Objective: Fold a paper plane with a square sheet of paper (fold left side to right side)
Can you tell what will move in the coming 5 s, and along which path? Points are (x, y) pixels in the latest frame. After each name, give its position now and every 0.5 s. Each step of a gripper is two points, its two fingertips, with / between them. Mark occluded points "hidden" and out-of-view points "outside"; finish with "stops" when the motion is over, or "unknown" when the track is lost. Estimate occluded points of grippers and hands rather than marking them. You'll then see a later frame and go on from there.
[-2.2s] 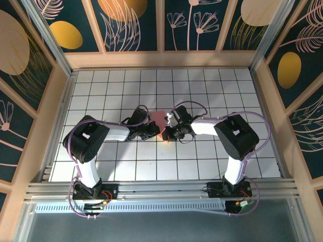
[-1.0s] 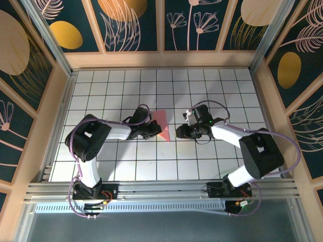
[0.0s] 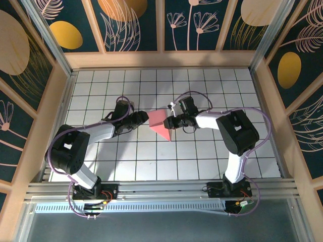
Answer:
robot's left gripper: (142, 121)/(147, 117) (143, 123)/(149, 119) (149, 119)/(154, 116) (153, 117)/(153, 117) (153, 114)/(153, 114) (154, 115)/(154, 115) (155, 113)/(155, 113) (154, 114)/(155, 112) (135, 112)/(139, 108) (128, 121)/(132, 117) (138, 128)/(142, 125)
robot's right gripper: (164, 125)/(167, 124) (167, 123)/(167, 123) (167, 122)/(167, 122) (168, 121)/(172, 120) (165, 129)/(172, 127) (162, 136)/(169, 132) (164, 136)/(169, 133) (167, 134)/(167, 134) (167, 135)/(167, 135) (165, 137)/(165, 137) (167, 139)/(167, 139)

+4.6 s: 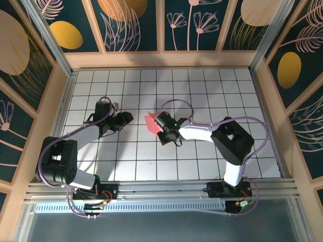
robot's left gripper: (128, 122)/(133, 118) (142, 130)/(146, 127) (157, 128)/(162, 125) stops
robot's right gripper: (165, 137)/(165, 137) (167, 139)/(167, 139) (168, 140)/(168, 140) (168, 140)/(168, 140) (167, 140)/(168, 140) (170, 129)/(174, 130) (165, 129)/(168, 130) (167, 130)/(167, 130) stops

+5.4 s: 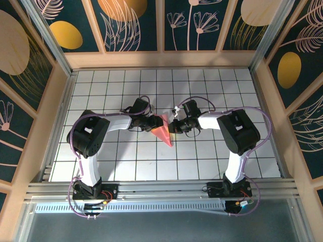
robot's left gripper: (157, 127)/(162, 125) (157, 127)/(162, 125) (157, 127)/(162, 125) (156, 126)/(162, 123) (163, 122)/(163, 121) (164, 126)/(164, 126) stops
robot's right gripper: (168, 131)/(168, 131) (168, 131)/(168, 131) (168, 132)/(168, 132) (168, 132)/(168, 132) (168, 132)/(168, 132) (168, 132)/(168, 132) (168, 132)/(168, 132) (167, 130)/(169, 131) (172, 130)/(172, 130) (166, 141)/(166, 141) (166, 143)/(166, 143)

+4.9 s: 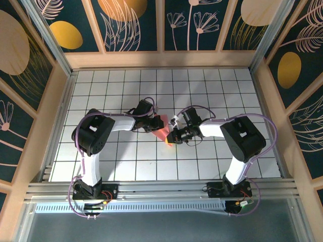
robot's right gripper: (166, 142)/(166, 142) (166, 143)/(166, 143) (167, 144)/(167, 144) (167, 144)/(167, 144) (167, 145)/(167, 145) (169, 149)/(169, 149) (168, 141)/(168, 141) stops

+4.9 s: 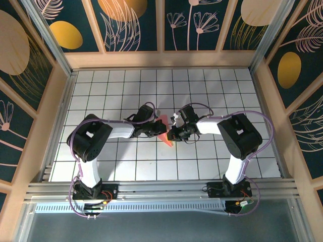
robot's left gripper: (166, 131)/(166, 131) (166, 132)/(166, 132) (166, 131)/(166, 131) (162, 125)/(162, 125) (159, 119)/(159, 119) (155, 114)/(155, 114) (153, 110)/(153, 110) (147, 111)/(147, 111) (163, 123)/(163, 123) stops
robot's right gripper: (168, 140)/(168, 140) (168, 140)/(168, 140) (168, 140)/(168, 140) (168, 140)/(168, 140) (168, 139)/(168, 139) (168, 138)/(168, 138) (167, 137)/(167, 137) (167, 137)/(167, 137) (167, 137)/(167, 137) (168, 137)/(168, 137) (166, 133)/(166, 134)

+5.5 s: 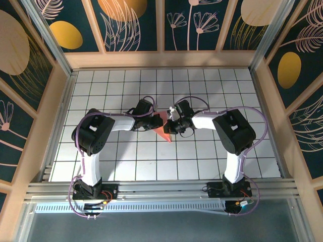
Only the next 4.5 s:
pink folded paper: (160, 125) (160, 125) (160, 125) (160, 125) (160, 125) (160, 124) (160, 123) (160, 121) (165, 104) (165, 97)
robot's left gripper: (162, 124)/(162, 124) (162, 124)/(162, 124) (162, 124)/(162, 124) (162, 124)/(162, 124) (162, 124)/(162, 124) (160, 117)/(164, 116) (145, 108)/(152, 107) (141, 107)/(149, 105) (141, 93)/(145, 92) (159, 94)/(161, 94)
robot's right gripper: (164, 132)/(164, 132) (165, 135)/(165, 135) (167, 138)/(167, 138) (168, 140)/(168, 140) (171, 145)/(171, 145) (171, 134)/(175, 134) (165, 127)/(168, 127) (165, 124)/(165, 124) (178, 100)/(178, 100) (174, 100)/(174, 100)

